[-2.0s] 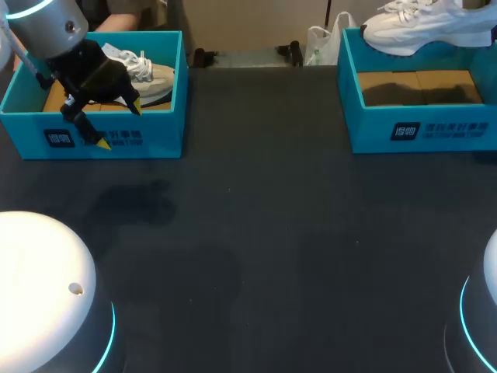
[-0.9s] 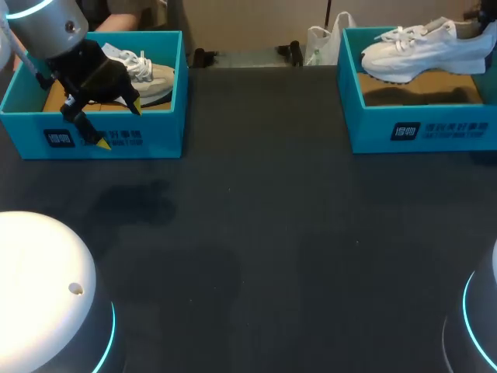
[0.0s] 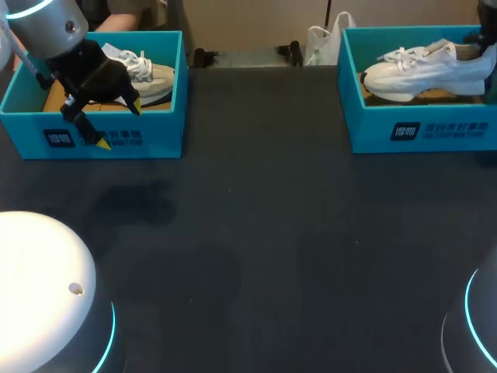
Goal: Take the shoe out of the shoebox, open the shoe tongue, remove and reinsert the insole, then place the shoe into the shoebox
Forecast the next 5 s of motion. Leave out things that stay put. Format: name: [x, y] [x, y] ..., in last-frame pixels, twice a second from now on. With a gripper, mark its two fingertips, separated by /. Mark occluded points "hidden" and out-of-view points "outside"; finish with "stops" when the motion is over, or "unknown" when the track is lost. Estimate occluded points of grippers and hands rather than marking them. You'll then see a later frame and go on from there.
white sneaker: [429, 72] [429, 81] [431, 91] [431, 99] [431, 107] stops
robot's right gripper: [489, 69]/[495, 68] [491, 79]/outside [489, 92]/[495, 91] [492, 99]/outside [485, 109]/[492, 108] [479, 116]/[486, 116] [483, 116]/[490, 116] [483, 120]/[490, 119] [473, 118]/outside [472, 101]/outside [475, 88]/outside

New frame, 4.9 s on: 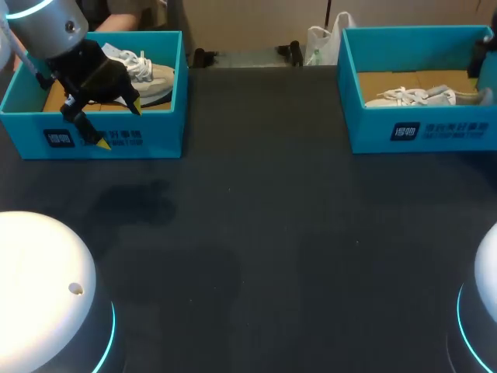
robot's left gripper: [135, 116]/[109, 147] [135, 116]/[109, 147] [127, 112]/[99, 142] [95, 86]/[60, 110] [68, 67]/[30, 83] [62, 57]/[24, 65] [61, 50]/[24, 52] [69, 51]/[35, 52] [79, 59]/[46, 59] [81, 72]/[52, 73] [79, 80]/[56, 81]
robot's right gripper: [475, 88]/outside [469, 99]/outside [467, 106]/outside stops

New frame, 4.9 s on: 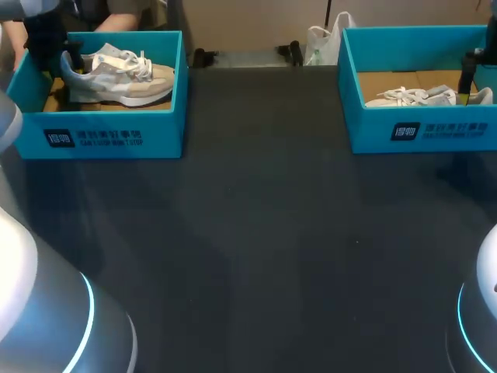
beige and white sneaker: [116, 78] [116, 77] [113, 71] [106, 57] [93, 33] [78, 11] [73, 7] [87, 20] [109, 40] [141, 74] [182, 118]
robot's left gripper: [79, 78]/[55, 79] [76, 81]/[59, 82] [69, 81]/[62, 81] [59, 68]/[53, 68] [44, 43]/[38, 43] [23, 18]/[15, 18] [10, 14]/[2, 15] [26, 34]/[18, 35] [36, 50]/[27, 51] [75, 98]/[65, 99] [103, 118]/[93, 119]

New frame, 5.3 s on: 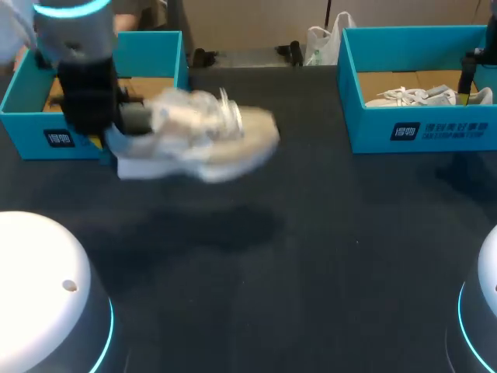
beige and white sneaker: [192, 138] [218, 171] [245, 205] [270, 238] [288, 249] [297, 251] stops
robot's left gripper: [112, 143]/[103, 143] [159, 194]/[149, 194] [179, 214]/[170, 213] [190, 231]/[181, 231] [212, 245]/[203, 245] [225, 248]/[217, 247] [233, 249]/[215, 248] [251, 235]/[207, 239] [226, 218]/[183, 237] [198, 213]/[163, 243] [186, 209]/[165, 247]

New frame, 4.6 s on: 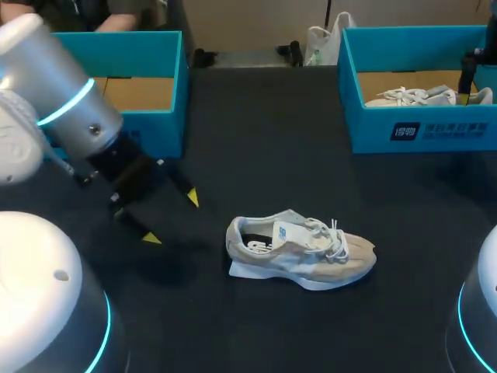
robot's left gripper: [193, 208]/[161, 241] [185, 211]/[166, 250] [179, 217]/[173, 256] [179, 225]/[178, 261] [201, 228]/[200, 263] [210, 233]/[210, 267] [223, 231]/[223, 265] [232, 231]/[231, 265] [240, 230]/[240, 264] [248, 231]/[247, 265] [252, 233]/[250, 268]

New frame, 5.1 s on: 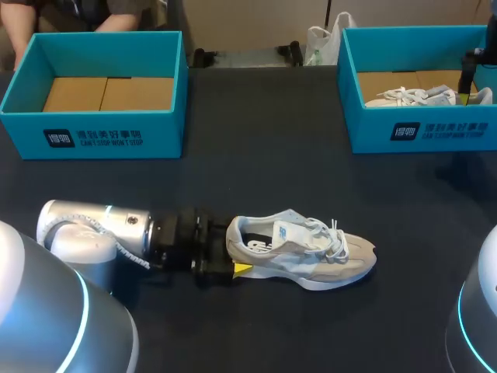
robot's left gripper: [252, 233]/[251, 267] [257, 233]/[256, 267] [260, 235]/[260, 270] [262, 237]/[262, 270] [262, 237]/[262, 270] [261, 233]/[260, 266] stops
robot's right gripper: [467, 106]/outside [467, 106]/outside [467, 106]/outside [467, 106]/outside [467, 106]/outside [467, 106]/outside [467, 106]/outside [465, 106]/outside [433, 111]/[481, 117] [409, 123]/[457, 129] [356, 155]/[405, 160]

